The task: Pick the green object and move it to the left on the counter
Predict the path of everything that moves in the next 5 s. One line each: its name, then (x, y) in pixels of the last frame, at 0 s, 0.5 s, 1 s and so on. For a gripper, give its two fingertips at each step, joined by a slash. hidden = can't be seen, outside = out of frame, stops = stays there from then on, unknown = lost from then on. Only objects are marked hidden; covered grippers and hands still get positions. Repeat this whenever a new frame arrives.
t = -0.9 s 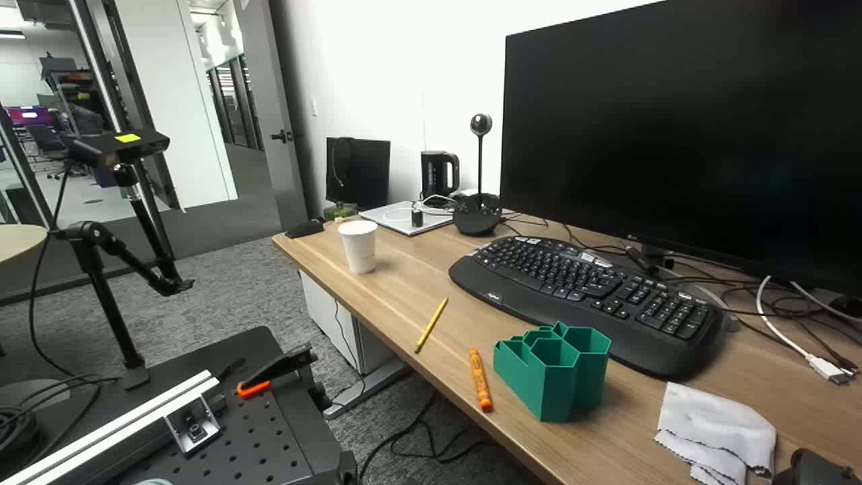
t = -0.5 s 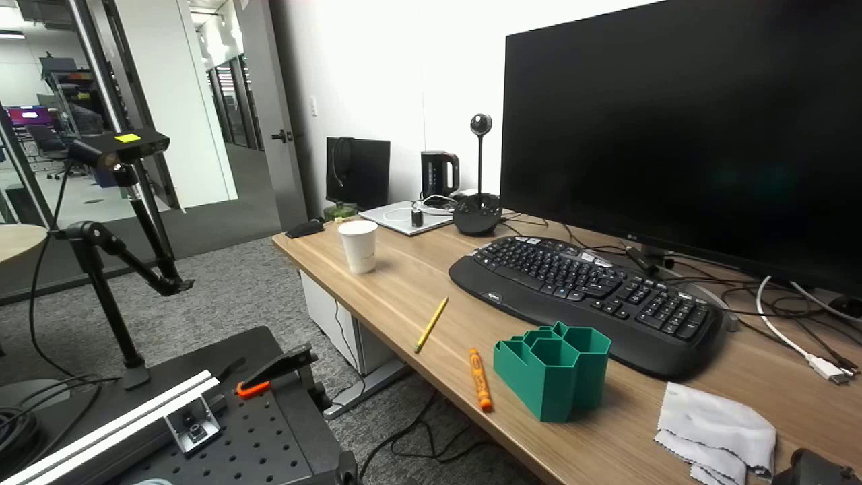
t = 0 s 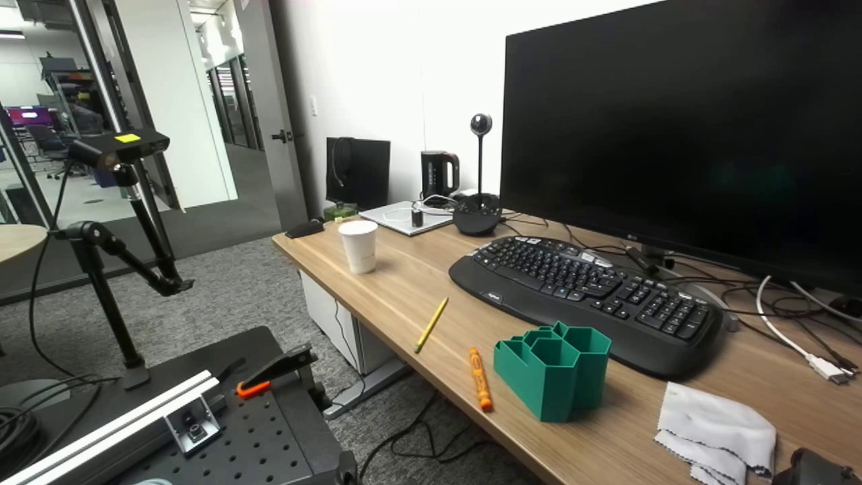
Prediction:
green hexagonal pen holder: (552, 369) (552, 369) (552, 369) (552, 369) (552, 369) (550, 368) (552, 369) (526, 321) (473, 278) (416, 269) (402, 272)
gripper: outside (494, 2)/(401, 46) (568, 223)/(486, 207) (572, 315)/(512, 280) (581, 363)/(530, 325) (582, 376)/(534, 340) (579, 381)/(550, 361) (575, 326)/(544, 318) (487, 255)/(462, 255) (431, 257)/(408, 258) (426, 264)/(404, 266)

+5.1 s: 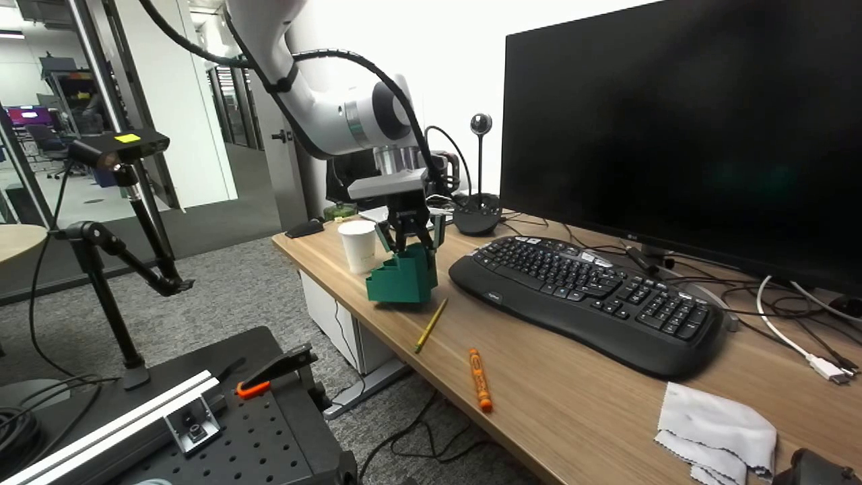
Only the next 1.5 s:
gripper: (430, 267)/(408, 269) (440, 270)/(418, 272) (450, 259)/(409, 264) (460, 228)/(414, 230)

